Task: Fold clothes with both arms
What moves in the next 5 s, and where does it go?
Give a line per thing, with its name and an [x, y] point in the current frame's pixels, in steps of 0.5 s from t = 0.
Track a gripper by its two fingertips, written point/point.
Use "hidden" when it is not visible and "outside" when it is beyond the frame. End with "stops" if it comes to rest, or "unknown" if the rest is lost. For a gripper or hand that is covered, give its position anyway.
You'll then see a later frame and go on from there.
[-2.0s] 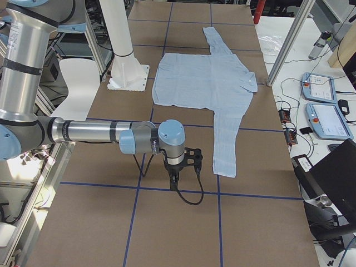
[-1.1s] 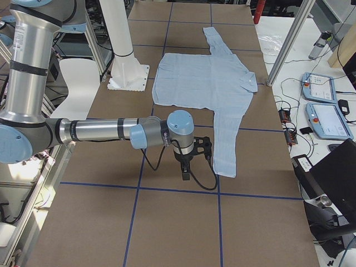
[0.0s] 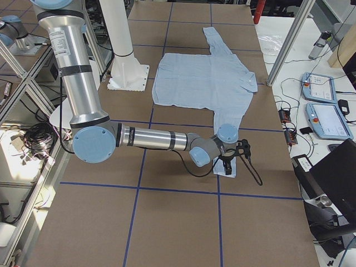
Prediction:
light blue shirt: [207, 89] [207, 89] [207, 89] [207, 89] [207, 88] [207, 87] [207, 85] [206, 83] [205, 80] stops
robot's right gripper: [224, 156]/[227, 171] [222, 158]/[225, 173] [220, 161]/[223, 176] [219, 165]/[221, 178] [221, 167]/[221, 171] [225, 159]/[225, 160] [235, 132]/[235, 132] [235, 94]/[235, 95] [226, 70]/[226, 70] [215, 61]/[215, 61] [210, 60]/[210, 61]

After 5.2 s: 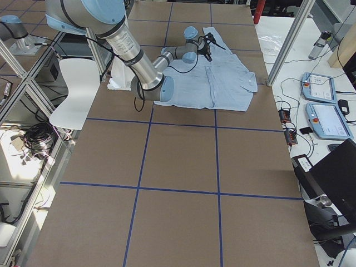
robot's left gripper: outside outside outside [209, 7]/[207, 11] [206, 17]/[205, 21] [205, 22]/[204, 26] [203, 25]/[203, 29] [203, 27]/[203, 29] stops
robot's right gripper: [209, 57]/[211, 60] [207, 53]/[211, 60] [212, 60]/[215, 68] [223, 75]/[227, 85] [229, 97]/[235, 108] [228, 101]/[235, 113] stops

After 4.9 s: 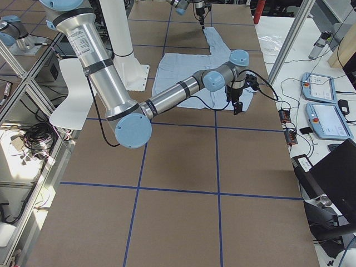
robot's left gripper: [203, 29]/[203, 29] [204, 28]/[204, 28] [210, 28]/[210, 28] [210, 43]/[211, 43] [209, 57]/[209, 57] [207, 69]/[207, 69] [201, 81]/[201, 81] [196, 86]/[197, 87] [193, 83]/[195, 86] [192, 74]/[193, 78] [193, 56]/[192, 61]
robot's right gripper: [228, 102]/[235, 114] [229, 101]/[235, 113] [228, 101]/[235, 113] [227, 101]/[234, 113] [227, 102]/[233, 114] [227, 103]/[233, 115] [226, 103]/[233, 115] [226, 103]/[233, 115] [226, 103]/[232, 115] [223, 101]/[228, 113] [208, 97]/[210, 109]

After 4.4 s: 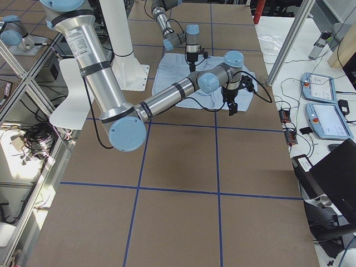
robot's left gripper: [192, 77]/[193, 80] [193, 60]/[192, 65] [192, 49]/[189, 54] [187, 43]/[185, 47] [185, 39]/[182, 43] [182, 35]/[178, 39] [180, 36]/[178, 40] [172, 45]/[171, 49] [168, 50]/[168, 55] [168, 53]/[168, 57] [168, 55]/[168, 58]
robot's right gripper: [224, 102]/[230, 115] [212, 97]/[215, 110] [197, 94]/[199, 106] [186, 91]/[187, 102] [179, 91]/[179, 103] [172, 90]/[171, 101] stops

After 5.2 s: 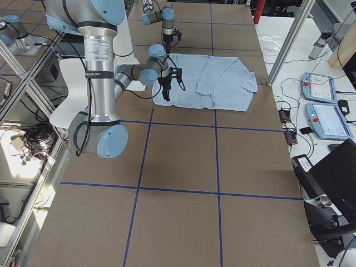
light blue shirt: [204, 82] [204, 82] [204, 82] [204, 82] [204, 82] [204, 82] [204, 82] [202, 81] [199, 80] [195, 78] [196, 79]
robot's left gripper: [168, 55]/[168, 58] [168, 56]/[168, 56] [168, 56]/[168, 56] [169, 55]/[169, 55] [169, 54]/[169, 54] [169, 54]/[169, 54] [169, 54]/[169, 54] [169, 54]/[169, 54] [169, 53]/[169, 53] [161, 44]/[161, 44] [153, 33]/[153, 33]
robot's right gripper: [170, 90]/[169, 101] [168, 92]/[168, 104] [164, 99]/[162, 110] [161, 99]/[160, 110] [161, 100]/[160, 108] [159, 101]/[158, 106] [158, 102]/[157, 105] [157, 104]/[157, 106] [156, 102]/[156, 102] [148, 89]/[148, 89] [139, 74]/[139, 74]

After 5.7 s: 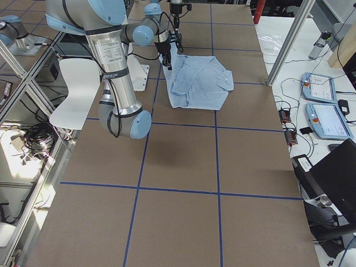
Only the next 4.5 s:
robot's left gripper: [176, 35]/[176, 35] [193, 34]/[193, 34] [204, 43]/[204, 43] [211, 52]/[211, 52] [211, 55]/[211, 55] [209, 51]/[210, 54] [200, 46]/[200, 50] [189, 50]/[188, 54] [186, 53]/[185, 57] [185, 54]/[184, 58]
robot's right gripper: [170, 70]/[170, 70] [193, 74]/[193, 74] [205, 86]/[205, 86] [215, 97]/[215, 97] [217, 102]/[217, 103] [218, 99]/[218, 105] [217, 96]/[218, 106] stops

